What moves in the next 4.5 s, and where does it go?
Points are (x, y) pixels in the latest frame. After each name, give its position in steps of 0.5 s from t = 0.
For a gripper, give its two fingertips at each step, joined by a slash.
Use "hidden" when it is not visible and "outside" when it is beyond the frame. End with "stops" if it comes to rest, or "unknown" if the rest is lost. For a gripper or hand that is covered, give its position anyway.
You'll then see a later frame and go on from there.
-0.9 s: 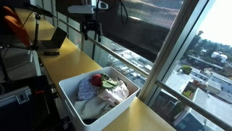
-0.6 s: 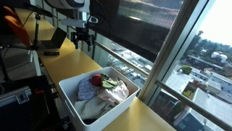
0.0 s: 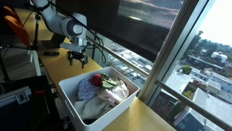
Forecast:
light grey cloth: hidden hidden hidden hidden (81, 67) (96, 54) (101, 71) (105, 87) (106, 92) (106, 92)
gripper: (83, 68)/(72, 65) (80, 79)/(70, 76) (80, 82)/(71, 79) (78, 80)/(75, 79) (78, 69)/(77, 69) (96, 56)/(95, 56) (113, 69)/(113, 69) (110, 76)/(107, 74) (106, 74)/(99, 68) (102, 68)/(94, 61)

